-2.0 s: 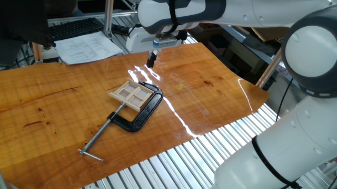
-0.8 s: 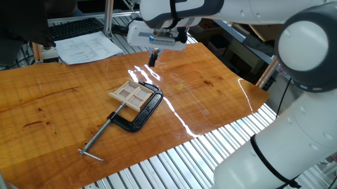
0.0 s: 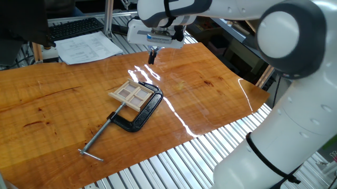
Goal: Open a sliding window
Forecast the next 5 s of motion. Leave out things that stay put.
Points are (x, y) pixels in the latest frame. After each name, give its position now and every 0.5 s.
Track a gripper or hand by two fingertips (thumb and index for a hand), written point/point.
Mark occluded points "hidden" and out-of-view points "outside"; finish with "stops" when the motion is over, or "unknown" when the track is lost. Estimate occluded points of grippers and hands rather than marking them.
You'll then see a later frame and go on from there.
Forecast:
gripper: (151, 64)/(151, 64) (149, 63)/(149, 63) (149, 63)/(149, 63) (149, 63)/(149, 63) (148, 64)/(148, 64) (148, 70)/(148, 70) (145, 75)/(145, 75) (144, 78)/(144, 78) (142, 82)/(142, 82) (142, 85)/(142, 85) (141, 86)/(141, 86)

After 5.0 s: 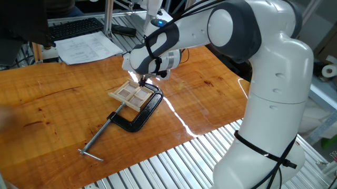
human hand: (12, 117)/(9, 110) (28, 109)/(24, 104) stops
gripper: (141, 86)/(141, 86) (141, 86)/(141, 86) (141, 87)/(141, 87) (141, 87)/(141, 87) (141, 89)/(141, 89) (141, 92)/(141, 92) (140, 93)/(140, 93) stops

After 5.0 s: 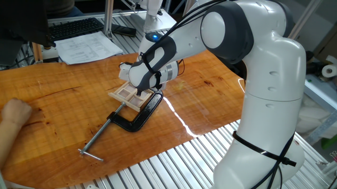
small wooden sliding window pane: (142, 94) (141, 95) (140, 96) (139, 97) (138, 99) stops
gripper: (139, 94)/(139, 94) (138, 96)/(138, 96) (137, 98)/(137, 98) (136, 98)/(136, 98) (135, 100)/(135, 100) (134, 101)/(134, 101) (134, 101)/(134, 101) (133, 101)/(133, 101) (134, 103)/(134, 103) (136, 102)/(136, 102) (139, 93)/(139, 93)

